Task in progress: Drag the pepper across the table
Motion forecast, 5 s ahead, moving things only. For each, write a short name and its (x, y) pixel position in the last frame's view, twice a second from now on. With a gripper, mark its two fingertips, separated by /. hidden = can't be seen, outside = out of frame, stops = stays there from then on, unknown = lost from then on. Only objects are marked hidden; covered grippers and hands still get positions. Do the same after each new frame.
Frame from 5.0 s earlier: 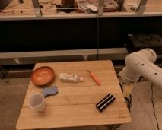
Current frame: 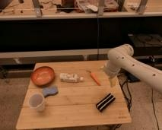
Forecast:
robot's right gripper: (111, 84)/(99, 70) (109, 83)/(97, 70) (108, 82)/(95, 70) (107, 81)/(94, 70) (106, 81)/(93, 70) (105, 81)/(92, 71) (104, 81)/(91, 71) (103, 82)/(91, 72) (103, 82)/(91, 72) (102, 83)/(90, 72) (101, 83)/(90, 72)

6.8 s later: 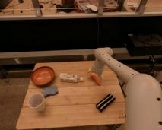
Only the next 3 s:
robot's right gripper: (100, 81)/(86, 75) (100, 78)/(85, 77) (101, 78)/(87, 77) (100, 77)/(86, 76) (100, 77)/(86, 77) (98, 79)/(88, 78) (97, 79)/(90, 78)

